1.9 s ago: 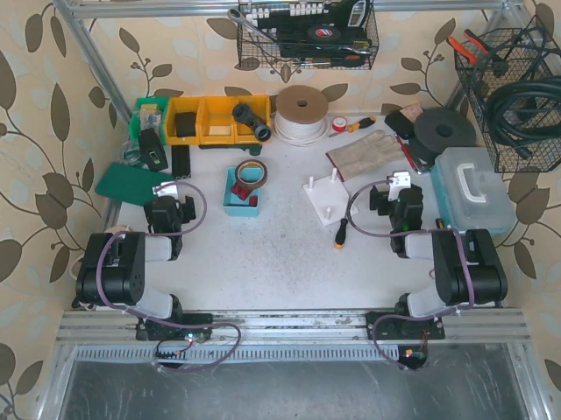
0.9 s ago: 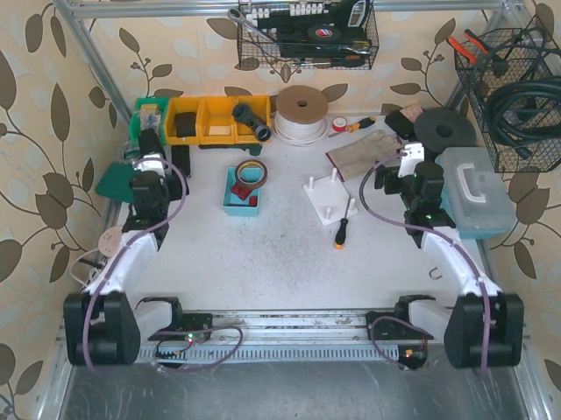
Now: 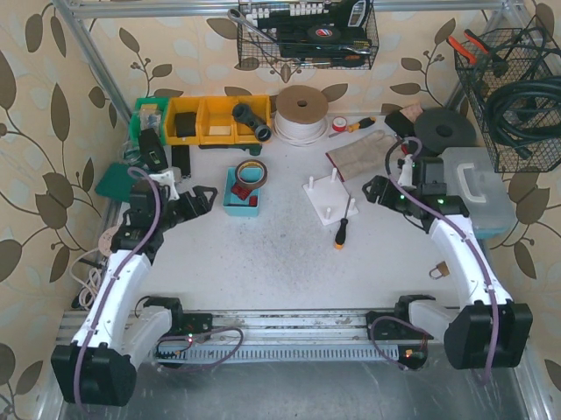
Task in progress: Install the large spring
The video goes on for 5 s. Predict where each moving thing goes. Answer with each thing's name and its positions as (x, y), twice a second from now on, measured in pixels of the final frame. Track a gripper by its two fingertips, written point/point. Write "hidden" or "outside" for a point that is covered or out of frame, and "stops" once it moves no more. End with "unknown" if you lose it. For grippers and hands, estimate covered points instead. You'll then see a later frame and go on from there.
black and orange screwdriver: (343, 228) (343, 228) (343, 228) (344, 228) (345, 228) (347, 226) (360, 211) (386, 205) (388, 185) (394, 186) (396, 190)
robot's left gripper: (194, 199)/(216, 191) (238, 214)/(264, 218) (236, 217)/(262, 226) (229, 209)/(257, 218) (227, 208)/(255, 217) (226, 208)/(254, 217) stops
robot's right gripper: (364, 187)/(389, 197) (341, 222)/(359, 223) (342, 225)/(357, 227) (341, 225)/(352, 227) (341, 226)/(349, 227) (341, 223)/(348, 224) (355, 209)/(362, 210) (386, 205)/(393, 206) (388, 188)/(395, 187) (392, 188)/(400, 187) (392, 188)/(408, 186)

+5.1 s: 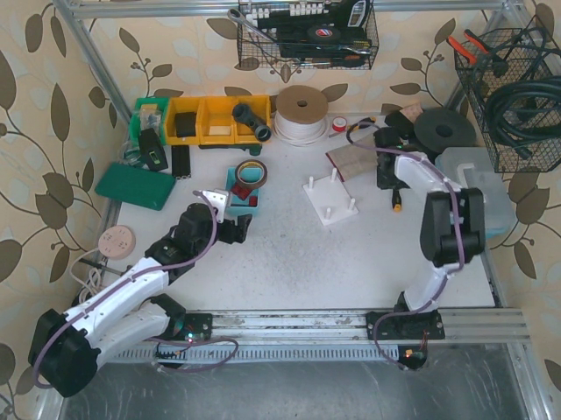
brown tape roll: (251, 174) (251, 174) (251, 174) (251, 174) (251, 174) (251, 174) (251, 174) (251, 173) (241, 166) (201, 195) (172, 230)
robot's left gripper: (221, 208)/(250, 216) (206, 206)/(238, 209) (219, 180)/(239, 180) (225, 177)/(242, 177) (231, 178)/(245, 178) (231, 176)/(242, 176) (235, 174)/(244, 174) (237, 175)/(241, 175) (227, 168)/(231, 167) (187, 196)/(191, 194) (158, 239)/(161, 236)
robot's right gripper: (392, 183)/(409, 183) (359, 192)/(392, 193) (335, 202)/(369, 199) stops

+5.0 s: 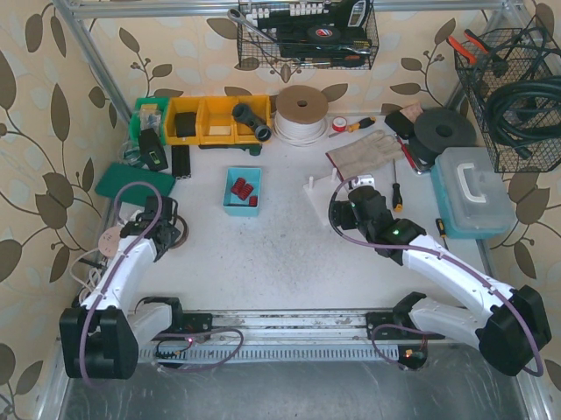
brown tape roll: (171, 232) (172, 238) (176, 244) stops
robot's left gripper: (158, 244)/(161, 240) (159, 252)/(161, 248) (160, 255)/(166, 248) (159, 221)/(175, 207) (201, 187)/(217, 185) (232, 175)/(243, 177) (235, 182)/(246, 186) (235, 185)/(246, 190) (236, 189)/(245, 192) (237, 185)/(245, 188) (236, 170)/(245, 173)

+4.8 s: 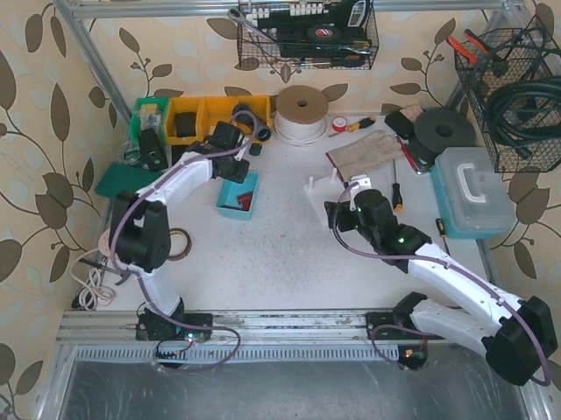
large red spring: hidden hidden (281, 217) (290, 228) (292, 230) (293, 231) (294, 232) hidden hidden hidden hidden
robot's left gripper: (235, 171)/(244, 174) (258, 183)/(267, 188) (284, 219)/(289, 228) (291, 225)/(295, 235) (292, 227)/(296, 237) (291, 228)/(296, 238) (289, 221)/(297, 239) (274, 203)/(292, 225) (244, 195)/(270, 210) stops
robot's right gripper: (326, 204)/(357, 197) (326, 200)/(355, 194) (315, 219)/(331, 214) (293, 234)/(310, 226) (286, 230)/(302, 225) (283, 236)/(295, 231) (290, 231)/(295, 229) (318, 197)/(325, 195) (340, 172)/(348, 171) (333, 166)/(340, 165) (333, 166)/(340, 165)

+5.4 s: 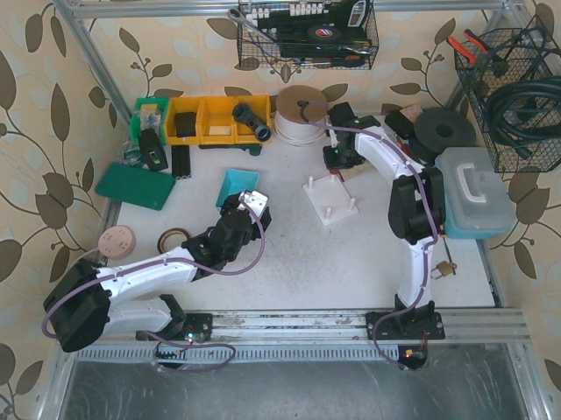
robot's left gripper: (242, 195)/(267, 208) (242, 195)/(266, 209) (242, 195)/(266, 208) (221, 181)/(243, 185) (222, 180)/(237, 181) (233, 185)/(246, 190) (234, 182)/(242, 191) (237, 189)/(244, 200) (242, 190)/(248, 201) (242, 191)/(248, 202) (240, 187)/(246, 198)
robot's right gripper: (332, 167)/(338, 167) (329, 173)/(337, 172) (331, 169)/(348, 167) (334, 190)/(364, 187) (331, 204)/(360, 203) (318, 211)/(346, 208) (320, 205)/(349, 202) (322, 205)/(351, 202) stops

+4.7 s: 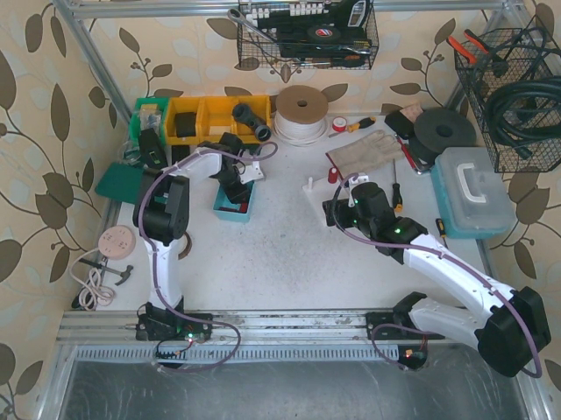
large red spring: hidden hidden hidden (245, 171) (258, 173) (280, 208) (290, 221) (293, 222) (293, 222) (322, 207) hidden
robot's left gripper: (240, 192)/(246, 203) (239, 189)/(245, 199) (238, 193)/(242, 200) (242, 186)/(246, 192) (253, 170)/(259, 179) (283, 214)/(287, 223) (292, 217)/(296, 227) (291, 217)/(296, 227) (292, 217)/(296, 227) (282, 202)/(296, 226) (265, 194)/(284, 215)
robot's right gripper: (324, 204)/(353, 200) (324, 204)/(353, 200) (324, 204)/(353, 200) (325, 204)/(354, 200) (319, 196)/(345, 192) (314, 213)/(330, 209) (291, 220)/(307, 216) (286, 225)/(301, 220) (289, 223)/(296, 221) (316, 206)/(324, 204) (354, 194)/(362, 193)

